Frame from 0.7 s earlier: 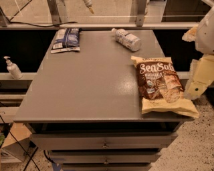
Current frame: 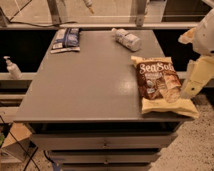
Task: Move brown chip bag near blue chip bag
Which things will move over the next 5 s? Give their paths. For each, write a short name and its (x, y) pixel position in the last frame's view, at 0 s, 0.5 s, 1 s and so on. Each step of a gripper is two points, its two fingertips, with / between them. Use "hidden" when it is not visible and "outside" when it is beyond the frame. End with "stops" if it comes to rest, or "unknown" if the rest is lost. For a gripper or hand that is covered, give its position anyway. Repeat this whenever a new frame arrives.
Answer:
brown chip bag: (162, 86) (162, 86) (162, 87) (162, 86) (161, 82) (160, 78) (155, 76) (149, 73) (143, 71) (125, 61) (115, 52)
robot gripper: (179, 40)/(183, 97) (173, 51)/(176, 100) (167, 62)/(168, 103) (162, 69)/(162, 102) (160, 69)/(159, 92) (158, 70)/(156, 82) (153, 67)/(151, 75) (147, 62)/(145, 70) (140, 58)/(140, 64) (124, 48)/(123, 55) (114, 39)/(113, 45)

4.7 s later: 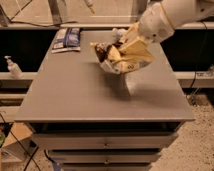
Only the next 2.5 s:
brown chip bag: (121, 57) (112, 49) (104, 41) (98, 35) (97, 35) (97, 45)
robot gripper: (119, 43)/(118, 50) (111, 36)/(110, 43) (103, 29)/(102, 35) (97, 24)/(96, 30) (96, 23)/(95, 29) (95, 20)/(95, 38)

